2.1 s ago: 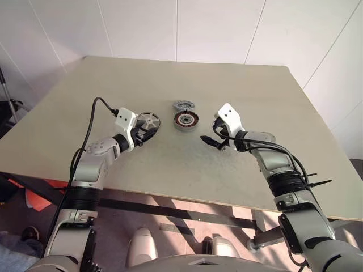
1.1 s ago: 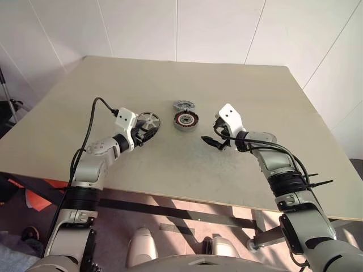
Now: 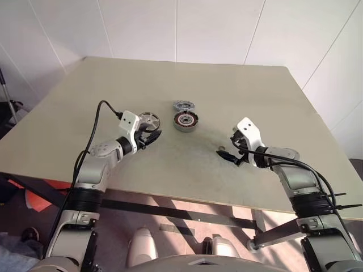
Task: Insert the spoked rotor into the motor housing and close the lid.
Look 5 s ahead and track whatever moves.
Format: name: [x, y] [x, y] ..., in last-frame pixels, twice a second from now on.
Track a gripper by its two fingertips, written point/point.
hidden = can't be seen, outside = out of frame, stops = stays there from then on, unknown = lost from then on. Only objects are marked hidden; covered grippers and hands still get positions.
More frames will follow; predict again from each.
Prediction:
motor housing with copper coils: [186, 121] [186, 122] [187, 122] [186, 121] [185, 121] [185, 121] [184, 121] [185, 121] [189, 120] [198, 118] [206, 129]
grey motor lid: [184, 105] [184, 106] [185, 106] [184, 105] [183, 105] [183, 105] [182, 105] [184, 106] [196, 107] hidden [218, 116]
small metal ring: [222, 148] hidden hidden hidden hidden [239, 137] hidden hidden hidden hidden hidden
left gripper: [162, 130]/[149, 124] [161, 130]/[148, 124] [160, 130]/[148, 124] [161, 131]/[148, 125] [160, 131]/[147, 125] [158, 133]/[146, 126] [154, 134]/[140, 128] stops
right gripper: [216, 151]/[230, 138] [218, 150]/[227, 142] [223, 147]/[227, 143] [233, 137]/[239, 132] [215, 128]/[224, 117] [191, 124]/[196, 111] [184, 133]/[187, 117] [182, 132]/[185, 117] [184, 129]/[186, 117] [192, 126]/[194, 117] [200, 140]/[204, 128]

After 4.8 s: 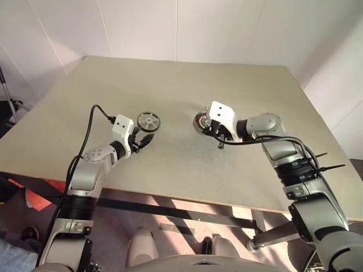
motor housing with copper coils: [206, 123] [206, 139] [209, 143] stops
grey motor lid: [217, 112] [219, 123] [220, 127] stops
small metal ring: hidden [239, 137] [240, 138] [240, 137] [239, 137] [238, 136] hidden hidden hidden [208, 141] [208, 141]
right gripper: [202, 132]/[205, 122] [198, 151]/[203, 137] [206, 119]/[212, 110] [217, 126]/[222, 118] [227, 132]/[232, 127] [236, 137]/[240, 134] [219, 134]/[222, 131] [208, 140]/[212, 136] [204, 143]/[209, 139] [204, 145]/[212, 135] [203, 139]/[213, 128]

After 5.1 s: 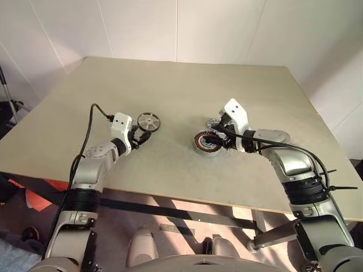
spoked metal rotor: [149, 122] [149, 122] [152, 120] [155, 120] [206, 125] [217, 135] [220, 147] [221, 147] [220, 147] [218, 147] [212, 142]
left gripper: [151, 132]/[138, 126] [146, 122]/[134, 124] [148, 118]/[141, 118] [151, 116]/[148, 114] [199, 120]/[196, 119] [210, 130]/[207, 128] [213, 132]/[211, 128] [192, 108]/[188, 110] [174, 117]/[171, 120] [168, 115]/[166, 118] [168, 116]/[165, 118]
right gripper: [203, 138]/[213, 126] [201, 128]/[210, 117] [203, 121]/[213, 112] [209, 115]/[220, 107] [248, 123]/[260, 116] [250, 120]/[263, 113] [249, 120]/[261, 113] [244, 124]/[256, 114] [227, 135]/[236, 123] [215, 141]/[223, 130] [209, 125]/[218, 114]

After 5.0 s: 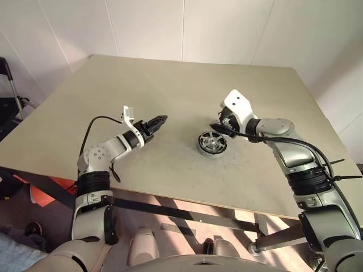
spoked metal rotor: [212, 142] [212, 142] [206, 142] [208, 143] [208, 143] [209, 143] [208, 143] [208, 143] [208, 143] [209, 140] [206, 138]
motor housing with copper coils: [212, 145] [212, 145] [206, 144] [208, 145] [208, 145] [209, 145] [208, 145] [208, 145] [208, 145] [208, 143] [206, 140]
left gripper: [168, 116]/[165, 118] [168, 117]/[166, 120] [166, 117]/[163, 120] [164, 118]/[162, 121] [164, 119]/[162, 122] [164, 121]/[162, 123] [161, 122]/[159, 124] [162, 124]/[159, 126] [162, 124]/[159, 126] [161, 124]/[159, 126] [157, 125]/[154, 127]
right gripper: [209, 125]/[218, 114] [212, 127]/[220, 118] [210, 142]/[214, 138] [205, 134]/[209, 131] [205, 138]/[209, 135] [212, 143]/[215, 132] [212, 165]/[216, 146] [212, 163]/[216, 143] [213, 164]/[216, 144] [210, 156]/[213, 142] [203, 148]/[206, 139]

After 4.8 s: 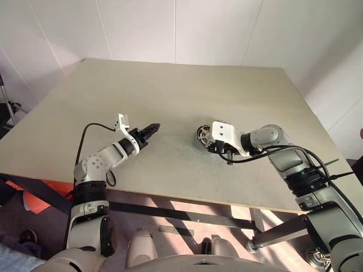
spoked metal rotor: [209, 137] [201, 139] [193, 140] [189, 141] [188, 141] stops
motor housing with copper coils: [209, 139] [201, 141] [193, 142] [189, 143] [188, 143] stops
grey motor lid: [225, 127] [222, 134] [218, 140] [216, 141] [214, 140] hidden hidden [214, 139] [213, 138] [213, 137] [207, 125]
left gripper: [160, 124]/[158, 126] [151, 126]/[149, 128] [143, 127]/[141, 130] [142, 126]/[140, 129] [145, 126]/[143, 129] [150, 126]/[147, 128] [159, 125]/[157, 128] [171, 125]/[168, 128] [173, 126]/[170, 129] stops
right gripper: [208, 150]/[211, 139] [197, 146]/[200, 138] [186, 142]/[188, 137] [182, 129]/[187, 124] [184, 124]/[190, 120] [192, 138]/[196, 136] [210, 137]/[213, 136] [225, 135]/[228, 139] [218, 138]/[222, 141] [212, 140]/[216, 144] [203, 124]/[204, 129]

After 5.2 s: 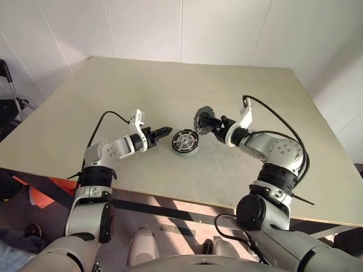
grey motor lid: [204, 120] [196, 116] [195, 121] [189, 131] [185, 139] [184, 139] [187, 138] [189, 137] stops
left gripper: [172, 128]/[170, 131] [172, 131]/[169, 133] [170, 130]/[168, 133] [169, 131]/[167, 133] [169, 131]/[167, 133] [166, 129]/[163, 131] stops
right gripper: [200, 118]/[199, 122] [193, 113]/[192, 117] [193, 120]/[193, 122] [188, 123]/[197, 122] [188, 124]/[202, 117] [174, 139]/[188, 128] [178, 139]/[191, 128] [181, 139]/[195, 128] stops

